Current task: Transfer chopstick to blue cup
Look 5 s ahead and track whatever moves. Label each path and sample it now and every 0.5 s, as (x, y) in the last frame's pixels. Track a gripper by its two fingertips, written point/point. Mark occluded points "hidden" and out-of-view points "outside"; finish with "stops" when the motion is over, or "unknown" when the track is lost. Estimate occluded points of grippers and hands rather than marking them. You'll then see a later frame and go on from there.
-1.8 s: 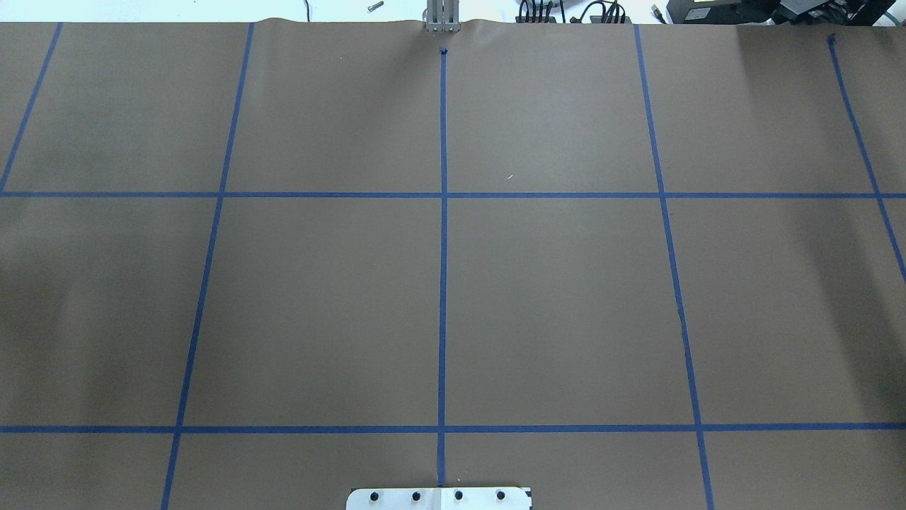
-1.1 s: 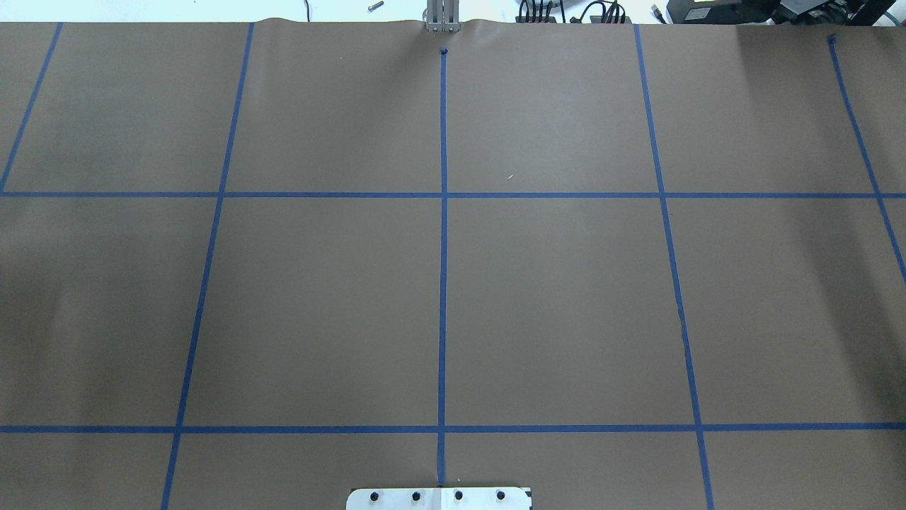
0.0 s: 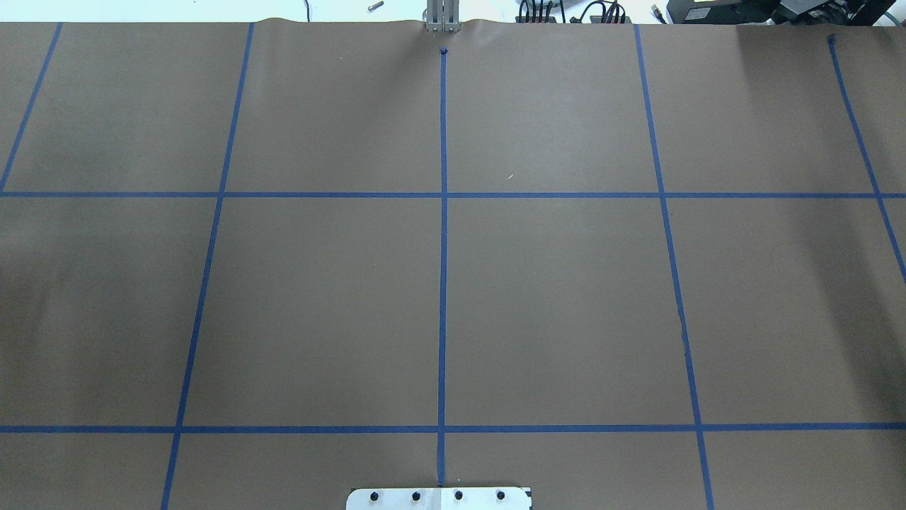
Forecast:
blue cup: hidden hidden hidden (58, 130) (284, 153) (421, 196) (440, 209) stops
robot's left gripper: outside outside outside (22, 129)/(25, 129) (259, 162)/(262, 161) (402, 204)/(405, 203) (416, 216)/(419, 215) (414, 212)/(416, 212) (409, 213)/(427, 208) (378, 189)/(432, 172) (321, 153)/(382, 134)

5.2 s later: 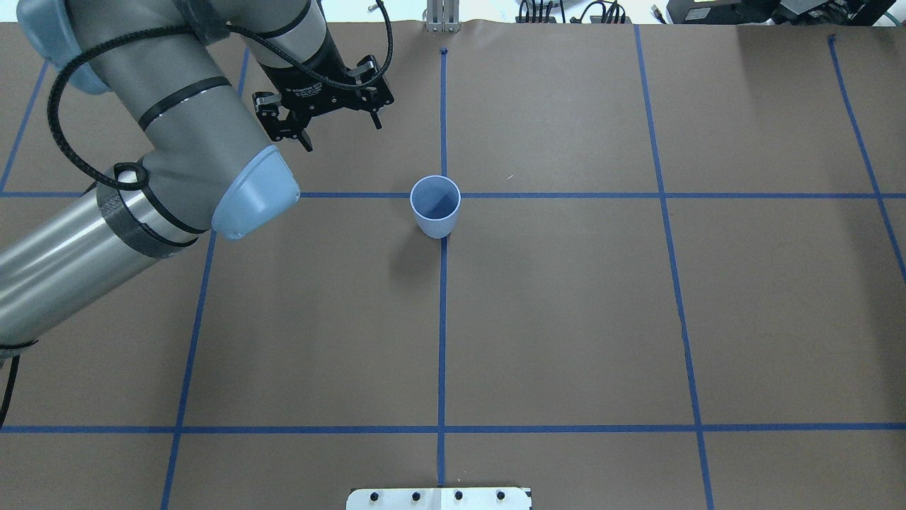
robot's left gripper: (312, 144)/(374, 123) (303, 125)/(367, 101) (300, 121)/(364, 95) (300, 120)/(364, 95) (300, 120)/(364, 94) (299, 121)/(363, 95) (299, 121)/(363, 95) (299, 121)/(364, 95) (293, 124)/(357, 99) stops

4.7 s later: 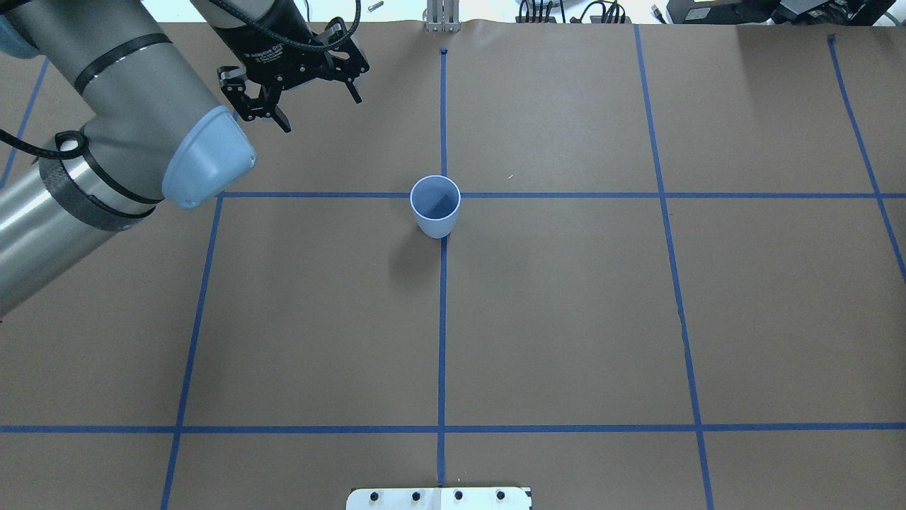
pink chopstick: hidden hidden hidden hidden hidden hidden (800, 37) (742, 49) (626, 74) (511, 99) (459, 127)
robot's left gripper: (291, 125)/(355, 99) (291, 126)/(355, 99) (290, 127)/(354, 100) (289, 130)/(352, 104) (287, 131)/(350, 105) (279, 128)/(343, 101) (198, 87)/(264, 65) (70, 51)/(138, 37) (41, 53)/(109, 44) (21, 62)/(90, 54) outside/(63, 55)
robot's right gripper: outside outside outside outside outside outside outside outside outside (503, 27)/(510, 28) (463, 67)/(470, 67)

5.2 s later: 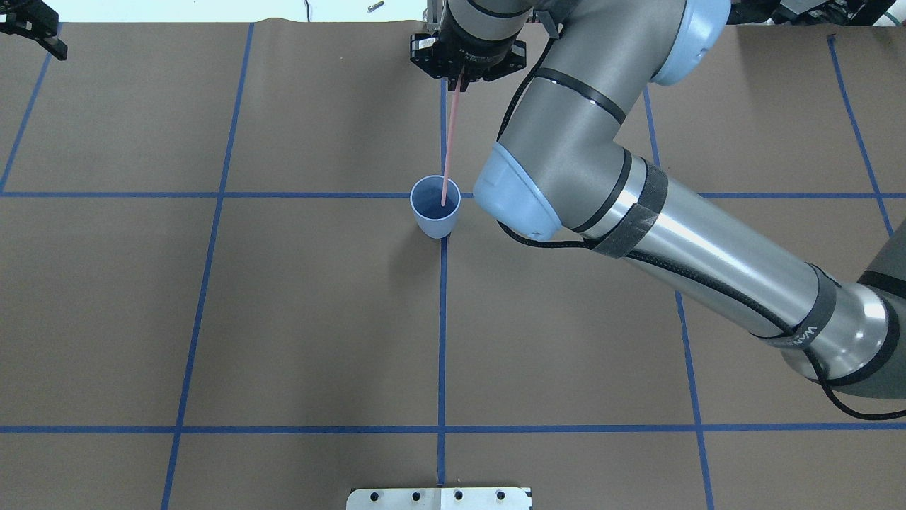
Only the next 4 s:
pink chopstick: (450, 140) (438, 163) stops
robot's left gripper: outside/(62, 56) outside/(61, 59) outside/(60, 60) outside/(55, 64) outside/(3, 88) outside outside outside outside
robot's right gripper: (452, 83)/(459, 84) (438, 111)/(445, 111) (415, 116)/(459, 119) (487, 38)/(550, 54) (741, 45)/(802, 45) outside outside outside outside

